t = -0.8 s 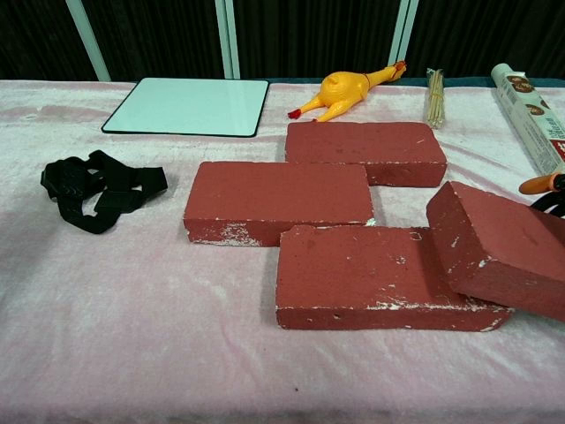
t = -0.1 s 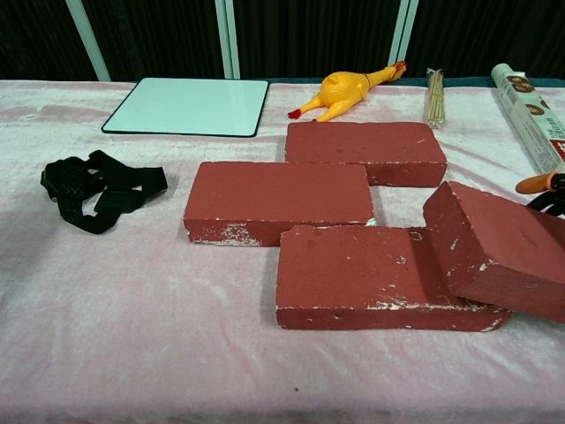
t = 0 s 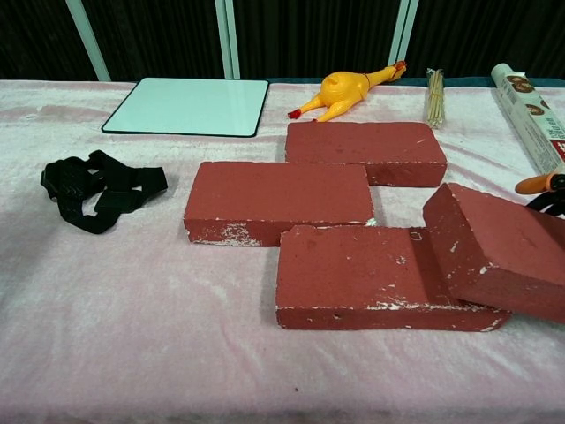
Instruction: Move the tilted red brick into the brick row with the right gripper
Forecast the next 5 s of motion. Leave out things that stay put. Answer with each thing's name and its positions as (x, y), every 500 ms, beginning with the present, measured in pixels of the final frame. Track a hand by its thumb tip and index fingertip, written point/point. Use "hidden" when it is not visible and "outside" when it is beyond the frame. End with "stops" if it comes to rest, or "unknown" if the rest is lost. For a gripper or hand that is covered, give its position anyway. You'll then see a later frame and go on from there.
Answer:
red brick: (527, 258) (530, 248) (537, 216) (525, 184) (494, 178) (481, 181) (475, 183) (466, 192) (459, 201) stops
red brick with white patch: (279, 203) (279, 203) (279, 203) (279, 203) (279, 203) (280, 204) (278, 205) (274, 207) (270, 210) stops
red brick: (365, 155) (365, 155) (365, 155) (365, 155) (365, 155) (363, 154) (361, 153) (357, 154) (352, 156) stops
robot hand with orange fingertips: (563, 296)/(515, 188) (563, 283)/(516, 179) (563, 246)/(521, 148) (546, 208)/(495, 122) (503, 200)/(451, 123) (483, 204)/(438, 128) (476, 206)/(433, 131) (471, 211)/(427, 135) (471, 216)/(423, 143) (495, 169)/(452, 84) outside

